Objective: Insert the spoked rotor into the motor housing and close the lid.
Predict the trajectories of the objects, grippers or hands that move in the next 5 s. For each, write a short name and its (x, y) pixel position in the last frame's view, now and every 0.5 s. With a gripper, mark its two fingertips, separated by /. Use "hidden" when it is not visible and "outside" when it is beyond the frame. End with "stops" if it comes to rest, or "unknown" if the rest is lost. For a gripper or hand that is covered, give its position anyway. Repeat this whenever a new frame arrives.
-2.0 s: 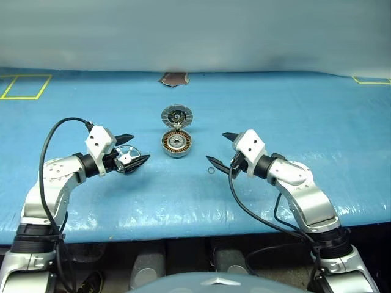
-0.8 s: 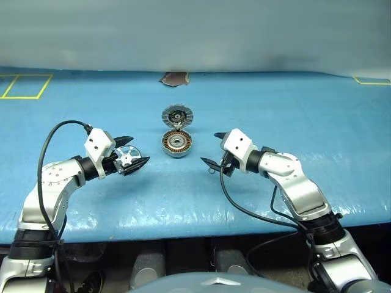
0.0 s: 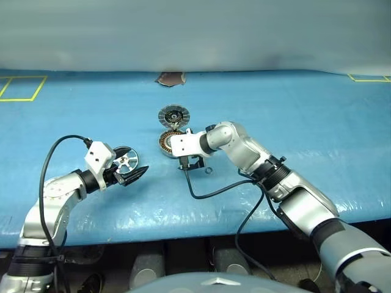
motor housing with copper coils: (173, 144) (173, 144) (173, 145) (171, 148) (167, 157) (164, 166) (165, 169) stops
round motor lid: (173, 117) (173, 117) (173, 117) (171, 120) (167, 128) (160, 138) (156, 142) stops
left gripper: (131, 148)/(148, 166) (128, 152)/(146, 169) (126, 154)/(145, 170) (127, 152)/(146, 169) (123, 147)/(142, 164) (118, 142)/(137, 159) (126, 141)/(144, 159) (134, 146)/(150, 165) (133, 152)/(147, 173) (136, 152)/(149, 175) (146, 161)/(157, 185)
right gripper: (181, 133)/(175, 156) (177, 132)/(171, 155) (175, 135)/(170, 154) (172, 141)/(169, 155) (168, 151)/(165, 166) (169, 158)/(165, 177) (179, 149)/(172, 176) (196, 146)/(184, 170) (218, 156)/(200, 173) (219, 163)/(201, 177) (216, 165)/(203, 174)

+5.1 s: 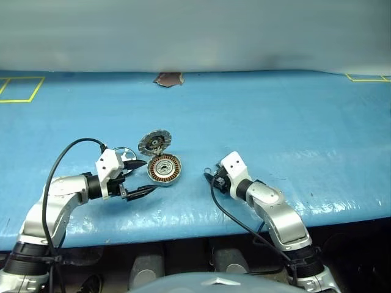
small metal washer: (208, 170) (205, 167) (189, 158) (164, 166) stops
left gripper: (147, 162)/(158, 186) (154, 167)/(164, 191) (153, 170)/(163, 193) (147, 167)/(158, 189) (146, 165)/(157, 188) (145, 166)/(157, 188) (145, 166)/(157, 189) (145, 167)/(157, 189) (145, 167)/(157, 189) (145, 167)/(156, 189) (139, 166)/(152, 187)
right gripper: (216, 165)/(203, 174) (207, 164)/(201, 169) (191, 155)/(185, 160) (166, 163)/(161, 168) (166, 164)/(160, 169) (166, 163)/(159, 170) (168, 159)/(157, 172) (162, 161)/(159, 165) (162, 161)/(158, 165) (165, 160)/(161, 164) (165, 159)/(162, 162)

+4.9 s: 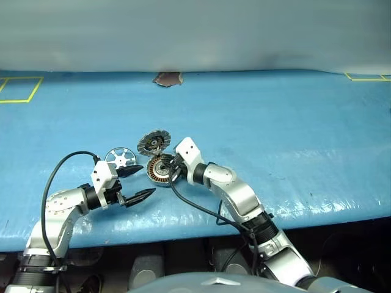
left gripper: (144, 167)/(156, 189) (122, 162)/(137, 181) (121, 149)/(137, 167) (115, 156)/(130, 170) (112, 158)/(125, 171) (114, 158)/(126, 170) (117, 161)/(129, 170) (117, 163)/(131, 173) (114, 156)/(130, 164) (113, 163)/(130, 171) (112, 163)/(129, 172)
right gripper: (165, 158)/(161, 161) (167, 163)/(164, 166) (156, 168)/(154, 172) (157, 167)/(154, 171) stops

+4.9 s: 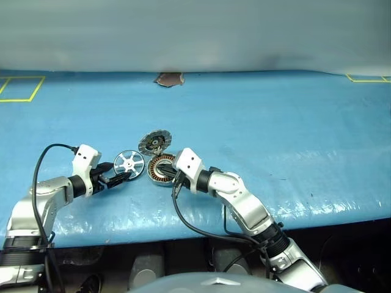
left gripper: (114, 164)/(131, 173) (103, 156)/(121, 164) (115, 140)/(132, 153) (113, 142)/(128, 158) (117, 144)/(128, 162) (121, 148)/(129, 168) (124, 153)/(133, 174) (122, 159)/(128, 177) (122, 157)/(129, 175) stops
right gripper: (158, 165)/(156, 168) (159, 165)/(156, 168) (158, 165)/(156, 168) (159, 164)/(157, 167) (162, 168)/(160, 172) (166, 173)/(164, 176) (166, 173)/(164, 176) (167, 175)/(166, 178) stops

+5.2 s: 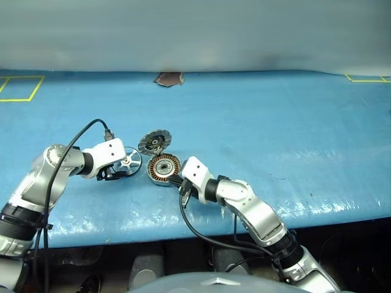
spoked rotor: (126, 162) (128, 162) (126, 163) (120, 163) (127, 165) (144, 168) (161, 165) stops
left gripper: (122, 159)/(128, 173) (126, 160)/(130, 172) (122, 159)/(125, 170) (114, 159)/(119, 170) (122, 160)/(125, 172) (139, 162)/(140, 175) (156, 159)/(156, 172) (158, 158)/(157, 171) (157, 155)/(157, 169) (160, 151)/(161, 170) (162, 147)/(165, 171)
right gripper: (168, 176)/(166, 179) (168, 175)/(166, 178) (169, 173)/(167, 176) (174, 167)/(171, 169) (173, 161)/(170, 164) (178, 158)/(176, 161) (180, 166)/(178, 169) (180, 170)/(179, 173) (182, 169)/(180, 171) (183, 166)/(181, 169) (184, 163)/(181, 166)

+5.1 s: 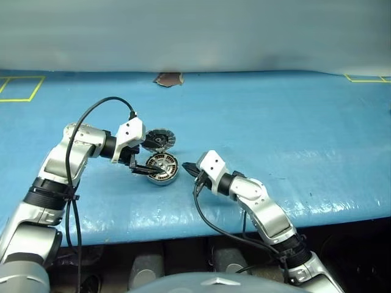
round motor lid: (158, 140) (157, 140) (156, 140) (156, 145) (157, 156) (158, 167) stops
left gripper: (162, 146)/(166, 172) (156, 148)/(162, 173) (147, 159)/(154, 183) (137, 163)/(147, 185) (128, 161)/(140, 181) (120, 158)/(133, 178) (123, 158)/(135, 177) (125, 157)/(138, 177) stops
right gripper: (184, 162)/(181, 165) (189, 145)/(187, 148) (172, 125)/(171, 128) (157, 129)/(155, 132) (155, 146)/(153, 149) (155, 164)/(153, 167) (154, 164)/(151, 169) (157, 159)/(149, 171) (159, 155)/(147, 173) stops

